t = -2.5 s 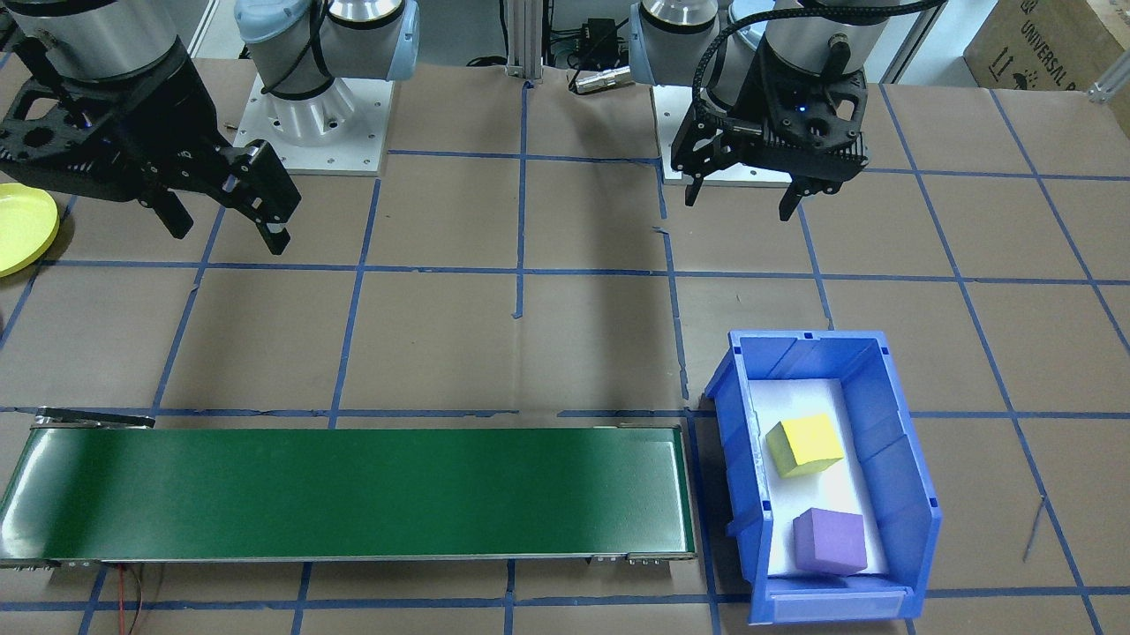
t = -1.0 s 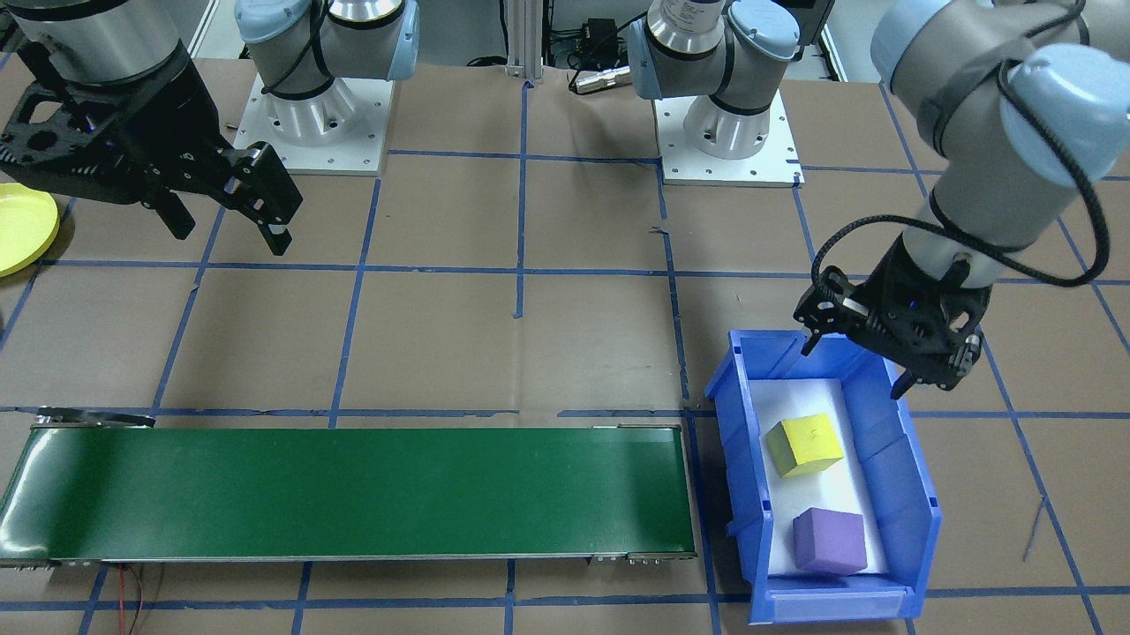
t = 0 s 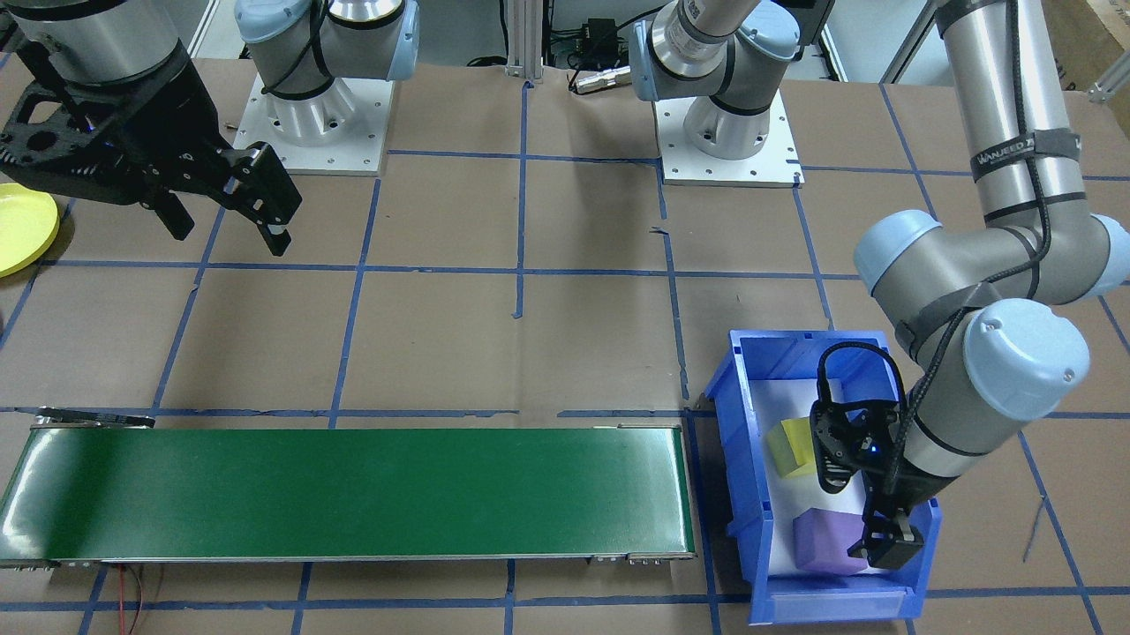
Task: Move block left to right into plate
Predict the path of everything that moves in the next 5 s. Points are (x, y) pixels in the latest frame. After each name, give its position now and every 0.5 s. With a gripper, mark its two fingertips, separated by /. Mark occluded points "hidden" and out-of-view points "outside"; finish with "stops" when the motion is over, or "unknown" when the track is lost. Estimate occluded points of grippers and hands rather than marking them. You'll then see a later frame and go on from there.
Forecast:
purple cube: (828, 540) (828, 540) (828, 540) (828, 540) (826, 535) (826, 520) (826, 503) (746, 499) (663, 495) (622, 493) (595, 493)
robot's left gripper: (857, 548)/(842, 474) (853, 581)/(852, 508) (845, 584)/(846, 518) (837, 580)/(840, 519) (827, 569)/(830, 511) (830, 563)/(832, 520) (841, 537)/(830, 489) (716, 497)/(713, 450) (653, 532)/(658, 464) (673, 504)/(676, 432) (826, 501)/(806, 428)

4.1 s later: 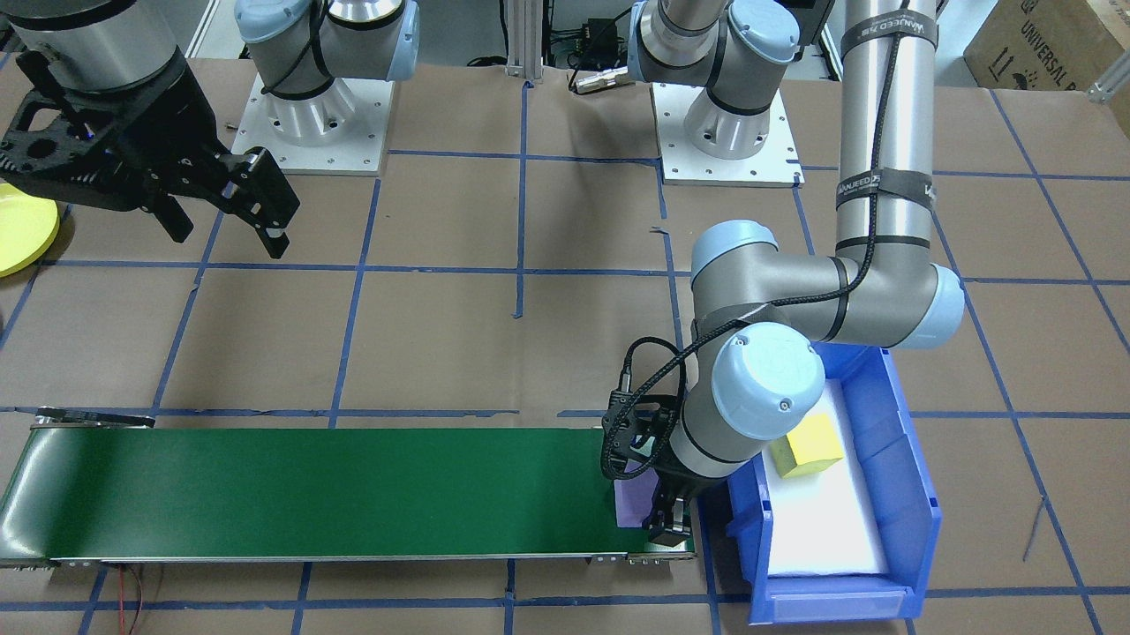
purple cube: (643, 494) (616, 493) (589, 493) (562, 492) (532, 493) (502, 493) (472, 494) (444, 494) (415, 494) (383, 496) (347, 502)
yellow cube: (805, 444) (805, 444) (805, 444) (805, 444) (801, 442) (797, 439) (794, 437) (791, 437) (789, 436) (763, 441) (713, 453)
robot's left gripper: (652, 528)/(658, 460) (698, 499)/(697, 426) (849, 503)/(827, 430) (855, 502)/(831, 433) (806, 474)/(785, 410) (793, 465)/(776, 407) (791, 462)/(780, 429) (805, 472)/(792, 438) (833, 475)/(815, 435) (726, 468)/(716, 425) (646, 477)/(646, 439)
robot's right gripper: (277, 250)/(188, 236) (277, 250)/(188, 236) (277, 250)/(188, 236) (277, 250)/(188, 236) (286, 250)/(198, 237) (311, 282)/(225, 274) (348, 400)/(270, 398) (379, 462)/(308, 461) (389, 480)/(321, 478) (396, 477)/(330, 475) (392, 474)/(342, 471)

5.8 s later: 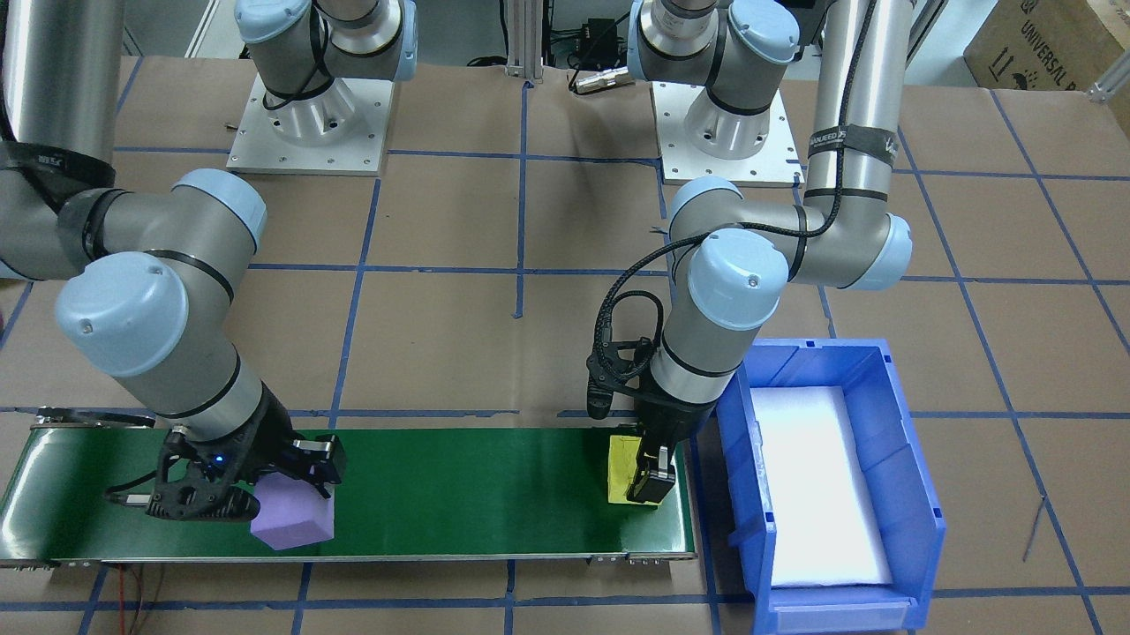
purple cube: (291, 510) (87, 437) hidden hidden hidden hidden hidden hidden hidden hidden hidden
yellow cube: (636, 471) (613, 473) (586, 473) (557, 473) (530, 473) (504, 474) (477, 474) (448, 474) (418, 474) (389, 474) (360, 474)
robot's left gripper: (637, 504)/(639, 442) (638, 505)/(640, 442) (669, 447)/(650, 377) (747, 308)/(676, 256) (784, 234)/(694, 218) (776, 225)/(689, 213) (780, 227)/(693, 218) (803, 224)/(716, 225) (806, 228)/(719, 231) (807, 229)/(720, 233) (795, 242)/(711, 246)
robot's right gripper: (316, 490)/(294, 489) (131, 423)/(103, 425) outside outside outside outside outside outside (88, 339)/outside (195, 350)/(107, 353) (248, 401)/(172, 406)

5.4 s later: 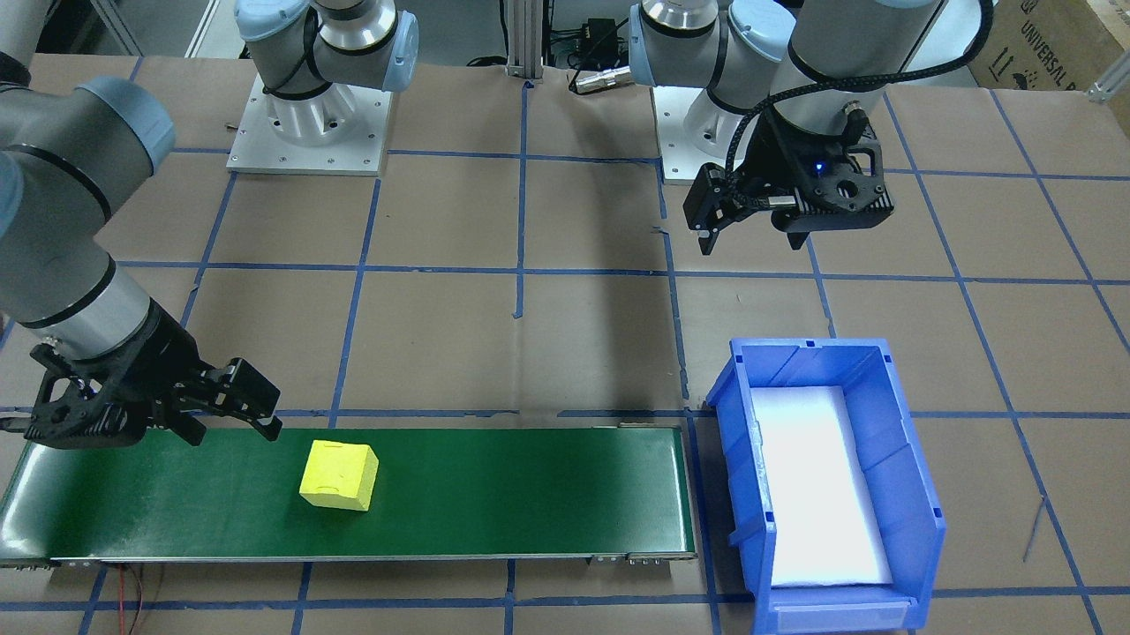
yellow cube: (339, 474) (310, 476) (282, 478) (255, 480) (166, 424) (76, 367) hidden hidden hidden hidden (4, 229)
robot's right gripper: (273, 432)/(204, 437) (289, 452)/(225, 455) (298, 469)/(236, 471) (287, 488)/(260, 488) (230, 473)/(202, 472) (146, 387)/(114, 386) outside outside outside (16, 230)/outside outside

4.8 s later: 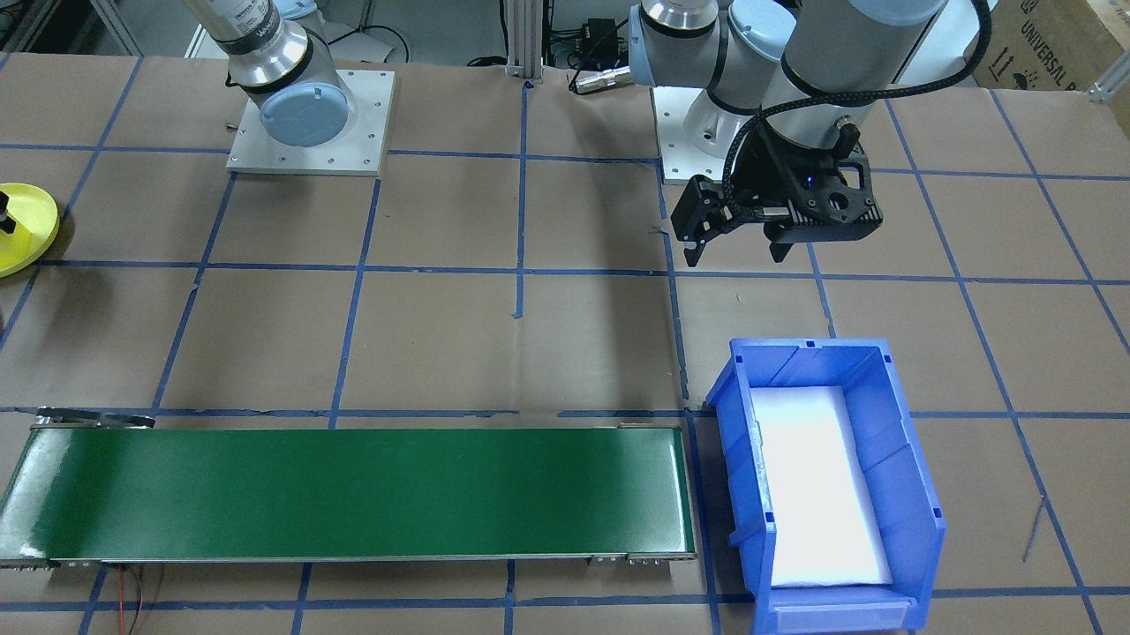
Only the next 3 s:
robot's right gripper: (10, 231)/outside outside (42, 311)/outside (172, 274)/(79, 280) (260, 242)/(163, 242) (320, 248)/(224, 245) (325, 253)/(231, 251)

